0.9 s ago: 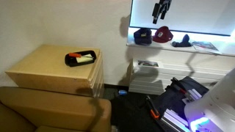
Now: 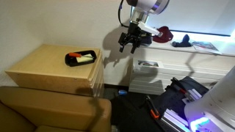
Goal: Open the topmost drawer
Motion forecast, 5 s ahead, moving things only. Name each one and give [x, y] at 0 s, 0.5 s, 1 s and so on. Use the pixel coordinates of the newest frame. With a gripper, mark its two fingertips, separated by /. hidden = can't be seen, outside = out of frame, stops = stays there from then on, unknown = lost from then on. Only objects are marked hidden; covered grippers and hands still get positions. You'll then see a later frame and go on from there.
gripper: [132, 53]/[122, 52] [132, 56]/[122, 54] [118, 67]/[106, 64] [116, 67]/[104, 64] [109, 70]/[97, 69] [110, 72]/[98, 72] [105, 72]/[94, 70] [104, 74]/[93, 71] [103, 75]/[93, 72] [104, 74]/[94, 70] [105, 73]/[94, 71]

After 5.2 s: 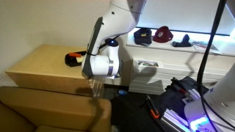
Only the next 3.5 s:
light wooden drawer: [76, 66] [78, 66] [80, 66] [89, 67] [104, 68] [111, 68] stops
gripper: [105, 74]/[94, 72] [107, 77]/[96, 72] [108, 78]/[98, 73] [119, 79]/[109, 74] [137, 81]/[127, 75] [147, 82]/[136, 77] [150, 85]/[138, 81] [154, 86]/[141, 82]

